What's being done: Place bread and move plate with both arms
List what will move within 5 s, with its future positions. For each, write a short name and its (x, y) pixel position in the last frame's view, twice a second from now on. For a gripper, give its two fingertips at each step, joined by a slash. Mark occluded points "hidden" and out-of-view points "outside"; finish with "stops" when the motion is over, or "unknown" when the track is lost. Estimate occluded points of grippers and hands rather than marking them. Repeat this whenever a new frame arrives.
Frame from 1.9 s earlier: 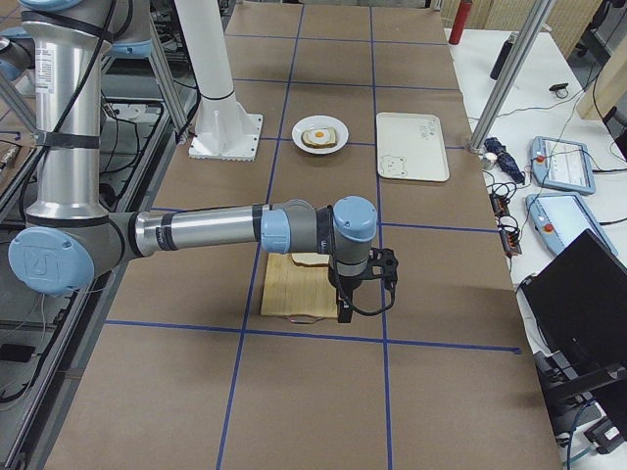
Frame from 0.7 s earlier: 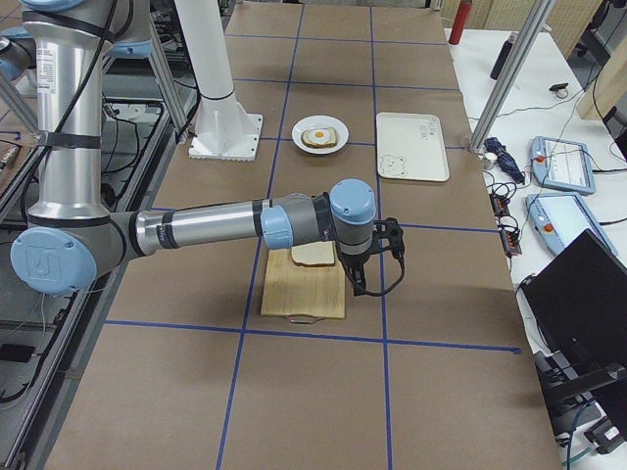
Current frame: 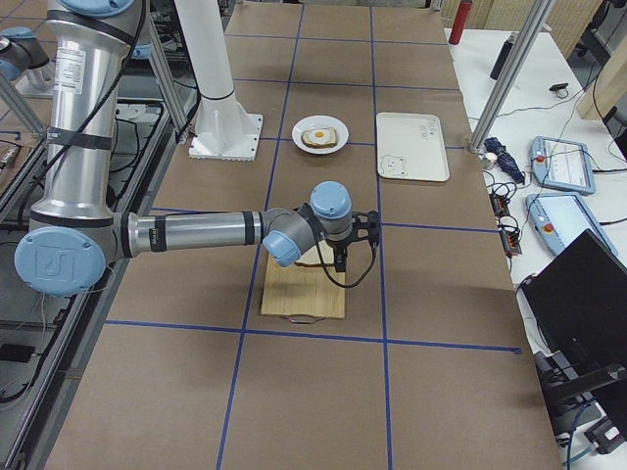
plain bread slice: (312, 253) (312, 253) (312, 253) (312, 253) (312, 253) (312, 252) (312, 251) hidden hidden hidden (318, 131)
robot's right gripper: (343, 238)/(343, 267) (336, 247)/(334, 272) (327, 252)/(327, 273) (324, 256)/(324, 270) (322, 259)/(322, 265) (320, 258)/(320, 261) (323, 252)/(323, 254) (339, 223)/(339, 225) (356, 171)/(356, 173) (341, 134)/(341, 135) (332, 134)/(332, 136)

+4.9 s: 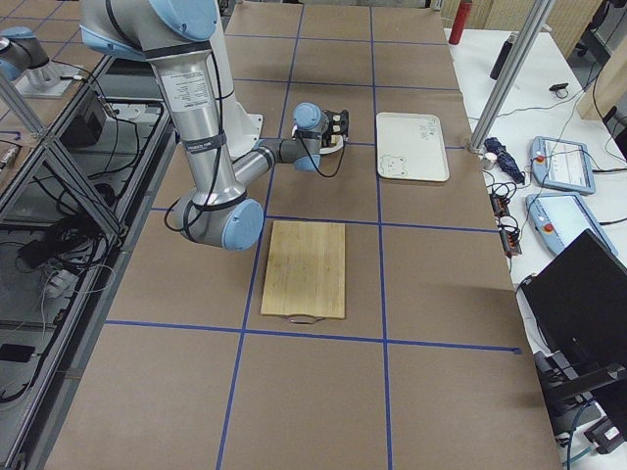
robot's left gripper: outside outside outside outside outside outside outside outside/(366, 2) (358, 40)/(354, 41) (340, 75)/(337, 75) (326, 103)/(325, 102)
robot's right gripper: (333, 134)/(333, 135) (327, 136)/(327, 137) (328, 136)/(328, 142) (348, 126)/(348, 149) (382, 138)/(379, 163) (382, 219)/(386, 245) (335, 296)/(342, 329) (310, 322)/(312, 358) stops

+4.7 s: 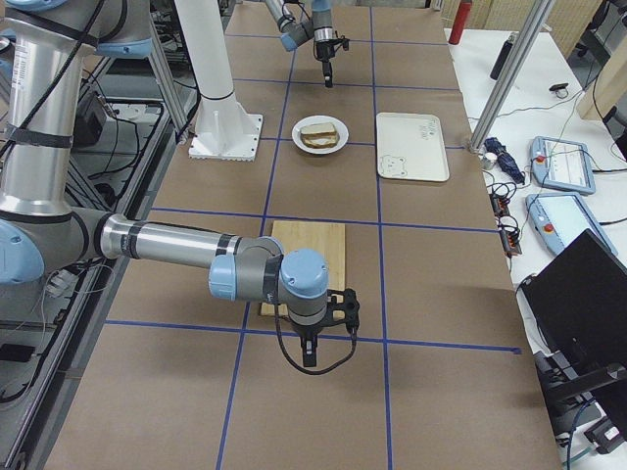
plain bread slice: (318, 130) (318, 130) (318, 130) (318, 130) (318, 131) (317, 133) (316, 135) (331, 130) (349, 126) (374, 126) (398, 125)
white plate with egg toast: (319, 134) (319, 134) (319, 134) (319, 134) (319, 135) (319, 137) (318, 139) (333, 134) (351, 130) (376, 129) (400, 128)
robot's left gripper: (334, 89)/(332, 88) (324, 111)/(324, 109) (324, 116)/(323, 115) (321, 120)/(320, 119) (318, 122)/(318, 121) (317, 123)/(317, 122) (315, 123)/(315, 123) (321, 122)/(321, 121) (339, 116)/(340, 116) (364, 110)/(365, 109) (384, 119)/(385, 118)

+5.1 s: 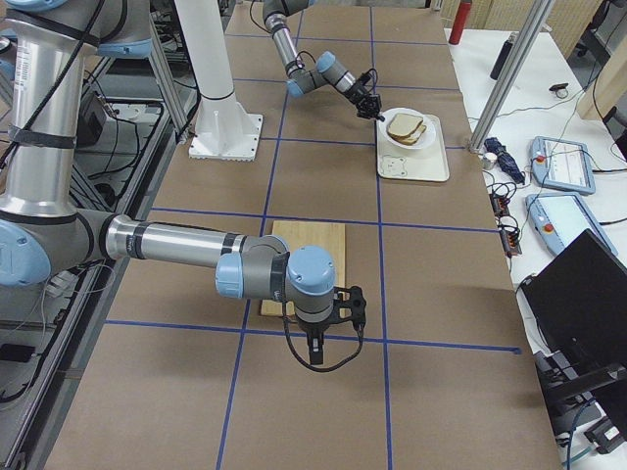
plain bread slice: (405, 125) (405, 130) (405, 134) stops
robot's left gripper: (387, 123)/(387, 122) (391, 131)/(391, 130) (387, 134)/(394, 129) (373, 128)/(387, 120) (357, 119)/(368, 116) (353, 103)/(351, 111) (356, 79)/(350, 94) (370, 44)/(362, 59) (377, 6)/(369, 18) outside outside

